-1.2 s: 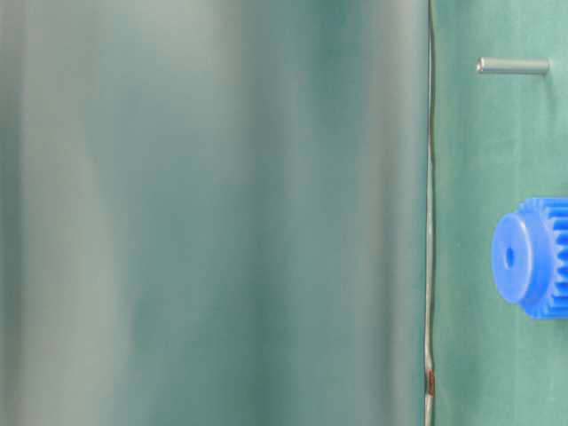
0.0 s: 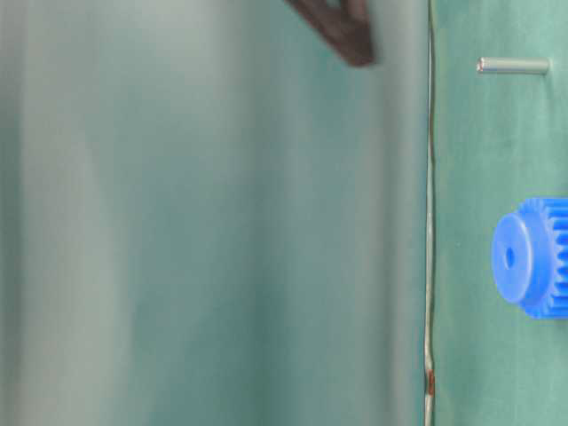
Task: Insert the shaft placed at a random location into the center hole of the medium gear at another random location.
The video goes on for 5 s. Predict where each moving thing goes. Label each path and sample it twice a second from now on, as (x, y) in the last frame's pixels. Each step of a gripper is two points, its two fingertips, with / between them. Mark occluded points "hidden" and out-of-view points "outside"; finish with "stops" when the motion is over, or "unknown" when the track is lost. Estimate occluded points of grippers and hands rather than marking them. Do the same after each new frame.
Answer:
silver metal shaft: (513, 66) (513, 66) (513, 66) (513, 67) (456, 83) (419, 129) (422, 188) (425, 236) (446, 263) (476, 263) (478, 264)
black robot gripper: (370, 63)/(354, 64) (479, 75)/(453, 69) (496, 76)/(469, 71) (485, 77)/(477, 74) (426, 92)/(422, 89) (388, 137)/(384, 133) (387, 196)/(384, 193) (388, 245)/(384, 241) (408, 272)/(404, 267) (439, 274)/(435, 269) (442, 279)/(438, 274)

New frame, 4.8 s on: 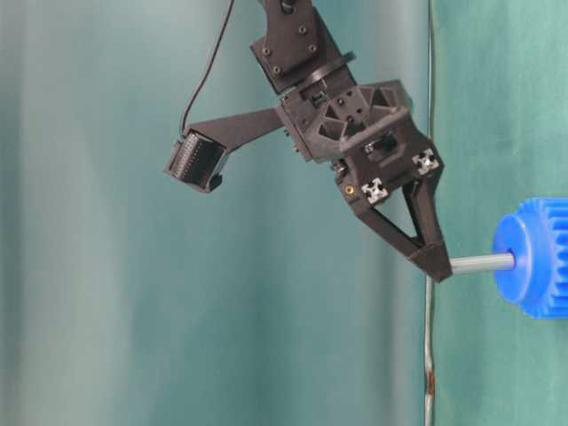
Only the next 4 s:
silver metal shaft: (478, 264) (478, 264) (477, 264) (463, 261) (448, 257) (488, 256) (526, 255) (534, 256) (534, 257)
black robot gripper: (443, 279)/(438, 273) (442, 279)/(437, 274) (440, 279)/(436, 274) (427, 275)/(423, 270) (411, 269)/(408, 264) (454, 264)/(450, 260) (493, 266)/(488, 262) (476, 273)/(464, 260) (443, 280)/(423, 256)

